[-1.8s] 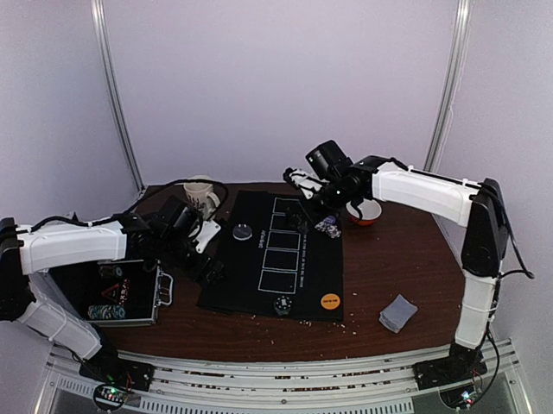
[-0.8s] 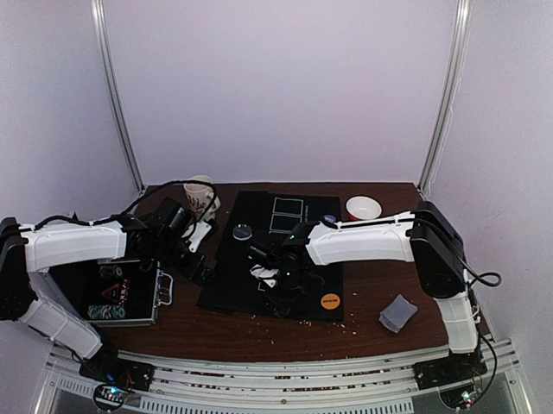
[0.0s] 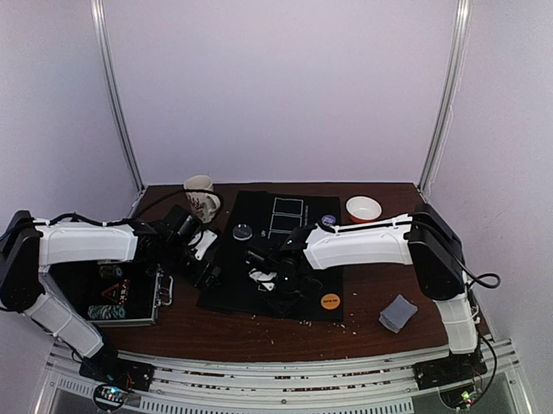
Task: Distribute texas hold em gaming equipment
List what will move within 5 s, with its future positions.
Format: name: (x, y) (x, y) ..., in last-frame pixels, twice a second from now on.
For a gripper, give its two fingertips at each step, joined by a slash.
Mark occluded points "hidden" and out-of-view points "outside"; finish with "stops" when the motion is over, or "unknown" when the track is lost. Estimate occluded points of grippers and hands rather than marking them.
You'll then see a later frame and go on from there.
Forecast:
left gripper: (204, 292)/(219, 280) (209, 302)/(224, 290) (212, 309)/(227, 297) (212, 309)/(227, 297) (212, 308)/(227, 296) (213, 304)/(228, 292) (218, 288)/(233, 275) (222, 280)/(236, 268) stops
right gripper: (273, 309)/(285, 315) (278, 308)/(291, 314) (287, 308)/(300, 315) (298, 309)/(311, 316) (298, 309)/(314, 317) (302, 297)/(320, 302) (331, 261)/(352, 257) (380, 289)/(417, 294) (380, 308)/(419, 318) (383, 313)/(415, 323) (382, 311)/(412, 317)

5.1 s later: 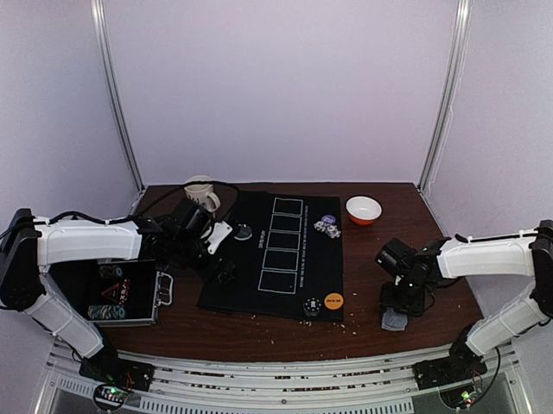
blue-backed card deck: (396, 314) (394, 310) (349, 265) (257, 327) (251, 339) stops
left gripper: (221, 284)/(235, 272) (218, 279)/(232, 267) (197, 257)/(213, 247) (189, 254)/(205, 243) (188, 254)/(204, 243) (188, 245)/(206, 234) (227, 309)/(252, 279) (248, 347)/(281, 314) (247, 355)/(277, 324) (249, 354)/(268, 327) (252, 351)/(264, 328)
right gripper: (382, 310)/(411, 316) (381, 305)/(409, 308) (335, 261)/(362, 256) (238, 329)/(261, 338) (233, 346)/(259, 351) (229, 351)/(257, 355) (282, 309)/(300, 316) (306, 283)/(321, 294) stops

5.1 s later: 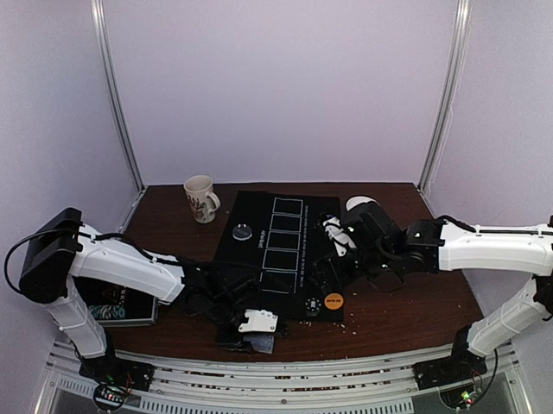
blue-backed card deck: (254, 339) (253, 305) (253, 265) (251, 259) (251, 259) (251, 262) (251, 260) stops
left gripper: (252, 350)/(264, 329) (251, 316)/(261, 294) (250, 277)/(261, 254) (248, 270)/(259, 248) (248, 270)/(258, 247) (247, 277)/(259, 251) (248, 272)/(259, 249) stops
right gripper: (308, 279)/(322, 292) (313, 241)/(318, 253) (289, 237)/(291, 247) (264, 243)/(265, 254) (253, 246)/(253, 255) (250, 248)/(250, 258) (251, 248)/(251, 257) stops

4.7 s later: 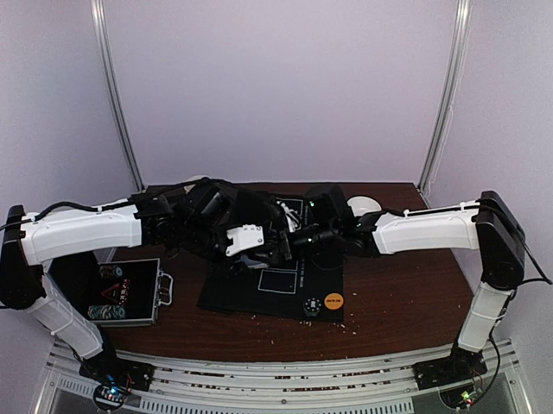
blue-backed card deck: (249, 258) (249, 257) (249, 257) (249, 257) (248, 257) (247, 255) (242, 246) (235, 235) (232, 231) stops
blue-backed playing card: hidden hidden (256, 254) (260, 253) (266, 250) (280, 234) (320, 212) (338, 215) (339, 238) (353, 270) (371, 300)
left gripper: (246, 270)/(257, 248) (246, 269)/(257, 247) (246, 269)/(257, 247) (246, 269)/(257, 247) (246, 269)/(256, 246) (243, 266)/(255, 244) (237, 258)/(250, 236) (232, 247)/(244, 227) (229, 244)/(241, 223) stops
right gripper: (251, 248)/(251, 257) (256, 249)/(257, 255) (261, 250)/(262, 254) (265, 249)/(266, 253) (273, 245)/(274, 249) (288, 231)/(288, 234) (327, 210)/(328, 213) (345, 212)/(346, 216) (345, 235)/(346, 238) (360, 267)/(361, 270) (378, 297)/(380, 299)

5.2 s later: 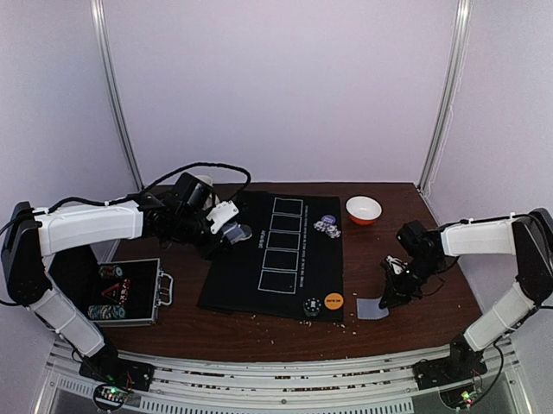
blue-backed playing card: hidden hidden hidden hidden hidden hidden (240, 231) (281, 219) (323, 208) (326, 244) (328, 246)
right gripper: (379, 305)/(381, 308) (368, 279)/(374, 281) (309, 232)/(317, 237) (249, 215)/(253, 225) (234, 224)/(237, 233) (238, 227)/(239, 232) (244, 225)/(246, 228) (287, 215)/(289, 218) (331, 204)/(332, 207) (333, 241)/(335, 243) (336, 244)/(339, 247)

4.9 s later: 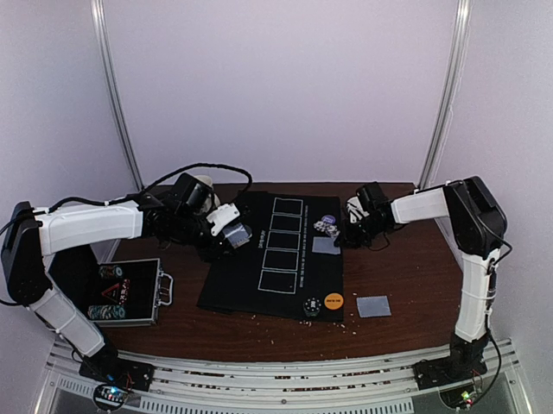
blue-backed playing card: hidden hidden hidden hidden hidden hidden (247, 237) (276, 274) (279, 281) stops
right gripper: (334, 244)/(336, 247) (328, 240)/(333, 243) (286, 219)/(290, 226) (254, 218)/(258, 227) (234, 224)/(238, 232) (241, 223)/(244, 228) (248, 221)/(249, 224) (257, 225)/(260, 228) (279, 252)/(288, 256) (286, 271)/(295, 274) (284, 277)/(290, 279)

